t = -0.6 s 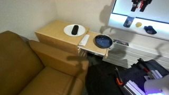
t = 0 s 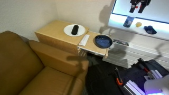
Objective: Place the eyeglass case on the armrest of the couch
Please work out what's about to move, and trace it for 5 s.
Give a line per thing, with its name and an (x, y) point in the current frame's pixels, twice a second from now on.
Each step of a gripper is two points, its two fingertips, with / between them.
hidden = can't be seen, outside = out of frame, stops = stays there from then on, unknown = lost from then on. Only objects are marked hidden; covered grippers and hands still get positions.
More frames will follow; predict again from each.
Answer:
gripper: (139, 12)/(132, 12) (118, 27)/(112, 27) (115, 28)/(110, 28) (100, 27)/(92, 29) (96, 26)/(89, 27) (88, 28)/(81, 28) (85, 28)/(77, 28) (81, 29)/(74, 27) (78, 30)/(71, 28) (80, 31)/(73, 30) (79, 31)/(73, 29)

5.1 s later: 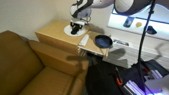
black eyeglass case: (75, 30) (72, 28) (69, 28) (66, 30) (62, 33) (57, 40) (55, 42) (53, 48) (55, 51) (57, 51) (55, 52)
gripper: (78, 31)/(73, 29) (77, 30)/(73, 28) (68, 29)/(64, 28) (65, 30)/(61, 29) (63, 36)/(58, 35) (58, 42)/(53, 43) (58, 42)/(53, 43) (53, 49)/(48, 51) (58, 51)/(54, 53) (59, 50)/(53, 53) (56, 49)/(47, 53)

